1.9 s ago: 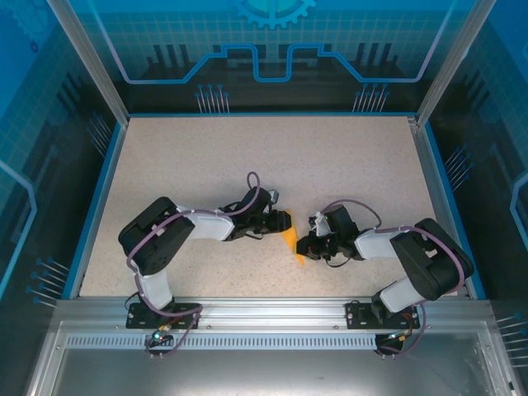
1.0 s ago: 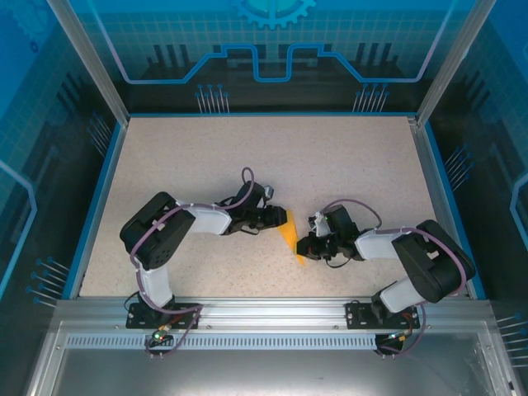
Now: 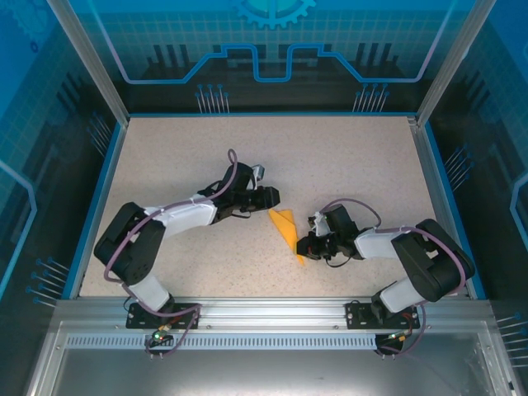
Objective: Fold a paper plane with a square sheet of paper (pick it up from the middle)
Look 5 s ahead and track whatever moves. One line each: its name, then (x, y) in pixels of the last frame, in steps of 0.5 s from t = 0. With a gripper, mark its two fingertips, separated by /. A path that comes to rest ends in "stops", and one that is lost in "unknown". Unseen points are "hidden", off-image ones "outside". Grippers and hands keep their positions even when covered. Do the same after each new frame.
robot's left gripper: (270, 201)/(279, 199) (287, 219)/(296, 219) (285, 228)/(295, 227) (286, 228)/(295, 227) (286, 228)/(295, 227) (286, 228)/(295, 227) (286, 228)/(295, 227) (286, 228)/(295, 227) (288, 219)/(298, 218) (288, 227)/(296, 225) (283, 222)/(292, 220)
robot's right gripper: (295, 252)/(296, 252) (295, 252)/(296, 252) (297, 252)/(297, 252) (291, 245)/(292, 245) (294, 253)/(296, 254) (302, 265)/(304, 265) (298, 246)/(300, 247) (293, 249)/(294, 249) (295, 253)/(295, 253) stops

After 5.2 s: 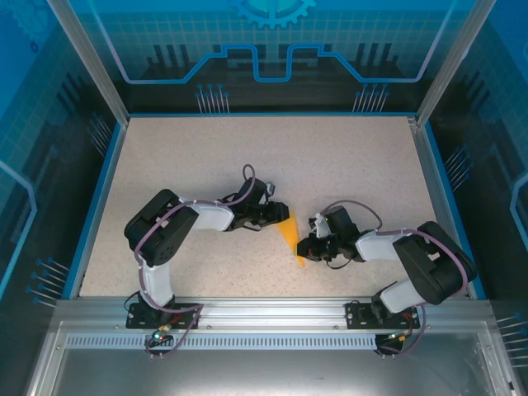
orange paper plane: (290, 233) (290, 233) (290, 233) (290, 233) (290, 233) (290, 234) (290, 234) (289, 235) (287, 231) (286, 222) (285, 214)
robot's left gripper: (279, 217)/(287, 215) (267, 211)/(277, 208) (284, 219)/(294, 217) (282, 228)/(293, 226) (277, 232)/(295, 229) (271, 234)/(283, 232) (272, 235)/(280, 233) (271, 235)/(279, 234) (270, 237)/(277, 235) (259, 233)/(266, 231) (235, 229)/(247, 225)
robot's right gripper: (296, 253)/(296, 253) (296, 253)/(296, 253) (295, 253)/(296, 253) (303, 245)/(307, 246) (308, 241)/(314, 244) (301, 239)/(308, 242) (294, 239)/(301, 241) (290, 243)/(296, 244) (289, 248)/(293, 248) (290, 241)/(291, 241) (290, 223)/(291, 223)

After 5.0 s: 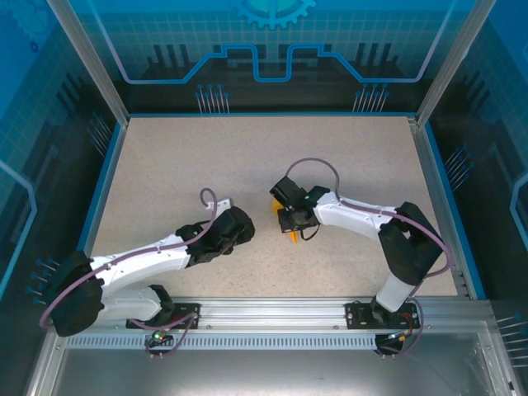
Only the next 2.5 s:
robot's left gripper: (236, 229)/(248, 225) (221, 230)/(234, 224) (208, 227)/(224, 219) (171, 222)/(200, 211) (153, 205)/(183, 196) (168, 192)/(197, 190)
robot's right gripper: (290, 223)/(292, 223) (289, 229)/(291, 229) (283, 221)/(293, 220) (339, 190)/(363, 193) (359, 206)/(388, 209) (343, 187)/(372, 184)

